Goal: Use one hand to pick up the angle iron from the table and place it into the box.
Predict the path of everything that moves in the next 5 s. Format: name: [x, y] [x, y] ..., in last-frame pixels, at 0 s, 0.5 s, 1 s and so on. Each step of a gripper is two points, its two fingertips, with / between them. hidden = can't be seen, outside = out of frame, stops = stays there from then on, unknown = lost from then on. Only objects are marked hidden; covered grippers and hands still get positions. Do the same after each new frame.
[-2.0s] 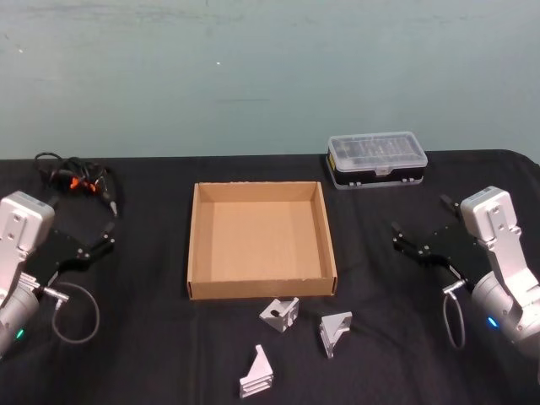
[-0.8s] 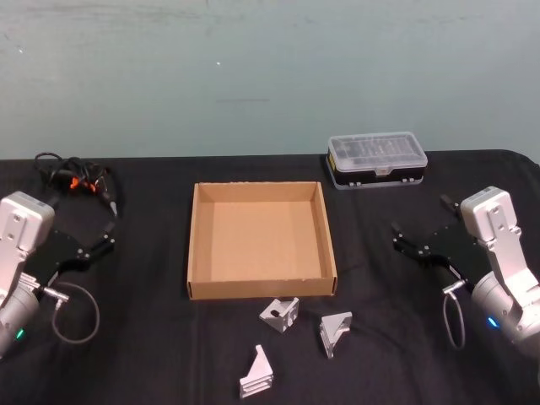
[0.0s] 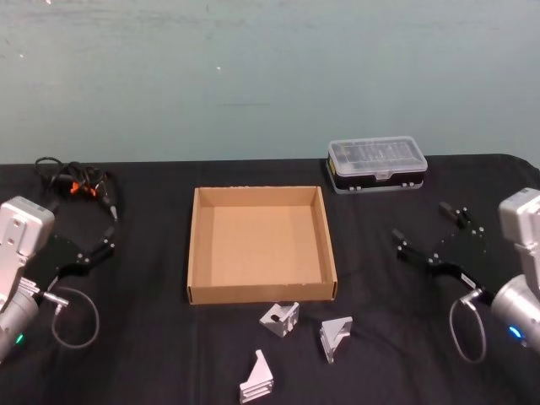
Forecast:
robot's right gripper: [397, 230]/[442, 204] [381, 272]/[417, 236] [357, 317]/[386, 273] [340, 340]/[367, 294] [331, 344]/[357, 300] [324, 347]/[349, 302] [322, 349]/[346, 306] [322, 350]/[347, 307] [323, 349]/[346, 307] [324, 343]/[343, 311] [324, 343]/[343, 310]

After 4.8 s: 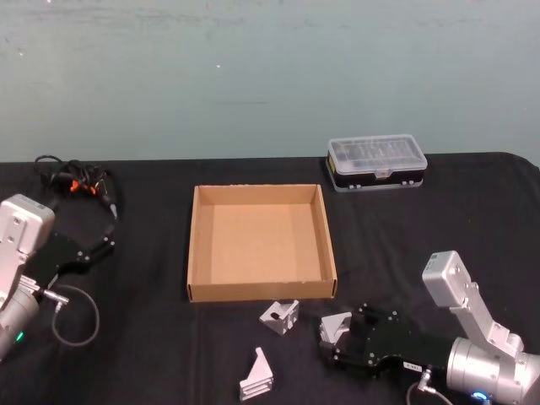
silver angle bracket: [335, 330] [334, 312] [325, 280] [315, 248] [305, 221] [294, 215] [289, 215] [293, 229] [297, 239] stops
robot's right gripper: [324, 343]/[343, 311] [325, 328]/[344, 296] [316, 286]/[337, 256] [305, 249]/[327, 221] [293, 227]/[315, 203] [279, 222]/[301, 199] [275, 222]/[297, 200] [275, 223]/[299, 199] [273, 226]/[302, 197] [274, 223]/[304, 193] [280, 249]/[311, 217]

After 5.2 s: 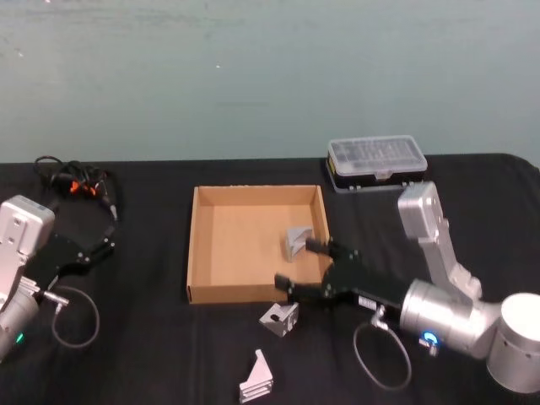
silver angle bracket: [280, 316] [280, 316] [280, 316] [280, 316] [280, 316] [280, 316] [280, 316] [280, 316] [280, 318] [279, 312] [275, 278]
robot's right gripper: [279, 276]/[308, 240] [285, 313]/[313, 273] [280, 320]/[309, 281] [274, 322]/[301, 284] [269, 325]/[296, 286] [266, 325]/[294, 287] [267, 324]/[295, 287] [270, 318]/[290, 291] [274, 313]/[287, 296] [273, 310]/[286, 292] [272, 274]/[285, 256]

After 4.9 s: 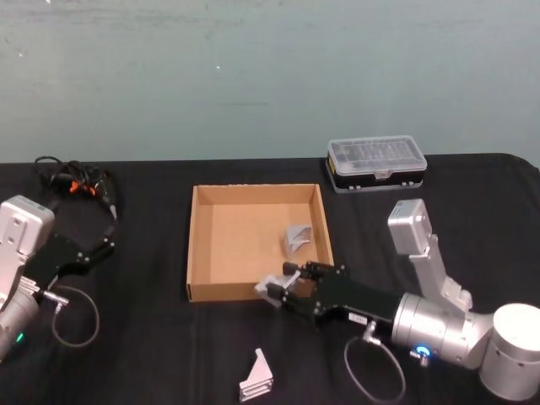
silver angle bracket: [277, 289] [268, 234] [256, 219] [251, 221] [250, 235] [248, 246] stops
robot's right gripper: [273, 285]/[286, 267] [265, 234]/[279, 217] [251, 218]/[264, 202] [246, 221]/[259, 206] [246, 220]/[259, 205] [241, 226]/[264, 199] [239, 229]/[267, 197] [242, 227]/[269, 194] [247, 264]/[269, 221] [256, 316]/[270, 263] [260, 353]/[269, 295]

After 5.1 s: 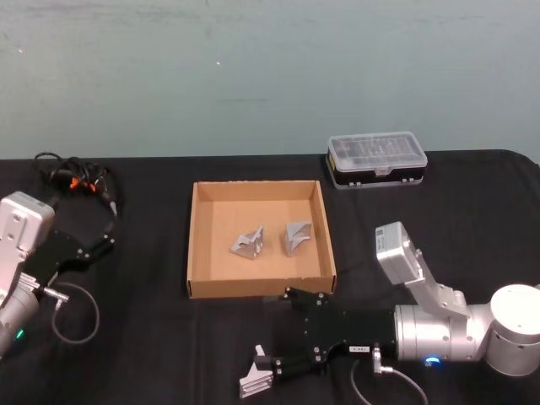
silver angle bracket: [257, 376] [257, 376] [257, 376] [257, 376] [257, 376] [257, 376] [256, 371] [256, 371] [255, 358] [252, 294] [264, 257]
robot's right gripper: [259, 359]/[267, 301] [247, 371]/[255, 313] [236, 376]/[243, 318] [240, 394]/[244, 335] [242, 397]/[245, 339] [242, 397]/[245, 339] [241, 387]/[243, 347] [241, 385]/[243, 348] [240, 373]/[243, 336] [237, 304]/[246, 273] [245, 257]/[258, 230]

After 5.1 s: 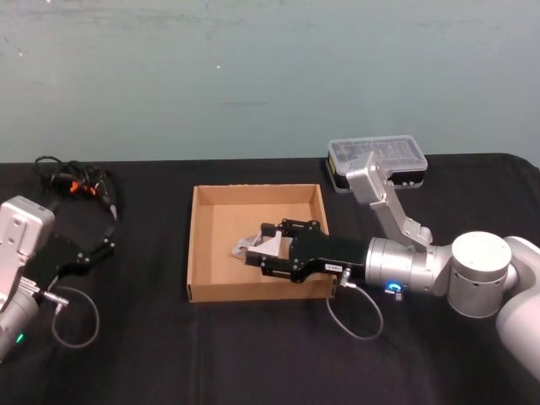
silver angle bracket: [266, 250] [274, 249] [282, 249] [278, 253] [274, 264] stops
robot's right gripper: [249, 252]/[263, 226] [265, 249]/[280, 226] [266, 251]/[281, 228] [266, 252]/[282, 227] [263, 257]/[286, 223] [265, 250]/[288, 215] [298, 195]/[337, 170] [316, 213]/[359, 194] stops

